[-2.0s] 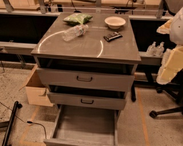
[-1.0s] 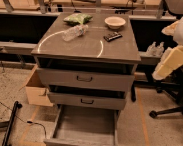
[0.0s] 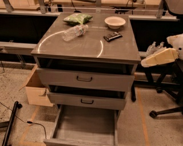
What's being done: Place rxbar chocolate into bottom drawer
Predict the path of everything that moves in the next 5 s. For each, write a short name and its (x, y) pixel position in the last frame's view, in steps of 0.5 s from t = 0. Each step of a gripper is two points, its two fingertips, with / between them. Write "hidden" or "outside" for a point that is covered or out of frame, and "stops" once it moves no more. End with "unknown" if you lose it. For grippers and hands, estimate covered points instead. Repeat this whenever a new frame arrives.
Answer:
robot gripper with yellow padded fingers: (143, 64)/(168, 39) (134, 51)/(165, 30) (132, 47)/(164, 27) (125, 40)/(155, 20) (118, 35)/(146, 17) (115, 37)/(141, 20) (113, 39)/(136, 23) (110, 41)/(133, 26) (107, 42)/(129, 27) (105, 42)/(126, 28) (105, 40)/(120, 31)

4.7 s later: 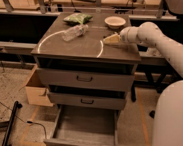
black rxbar chocolate bar: (113, 37) (113, 37) (112, 36) (117, 35) (122, 41) (125, 48) (124, 54) (120, 67) (114, 89) (113, 91) (109, 100)
robot gripper with yellow padded fingers: (104, 41)/(125, 28) (106, 39)/(117, 32) (108, 38)/(111, 34) (114, 36)/(117, 33) (120, 41)/(122, 39) (124, 48)/(125, 44) (122, 54)/(123, 51) (119, 67)/(120, 64) (114, 88)/(115, 85) (113, 90)/(115, 86) (109, 100)/(111, 97)

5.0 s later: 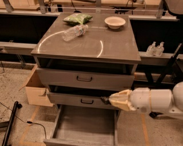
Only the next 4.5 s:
black rxbar chocolate bar: (109, 100) (100, 112) (91, 123) (85, 131) (89, 127) (91, 125) (91, 126) (91, 127) (89, 127) (89, 131)
robot gripper with yellow padded fingers: (109, 100)/(111, 97) (99, 112)/(101, 109) (89, 124)/(91, 121) (83, 132)/(84, 128) (87, 127)/(88, 125) (89, 126)/(90, 124) (90, 126)/(90, 124) (89, 127)/(90, 125) (87, 127)/(88, 125) (85, 131)/(93, 118)

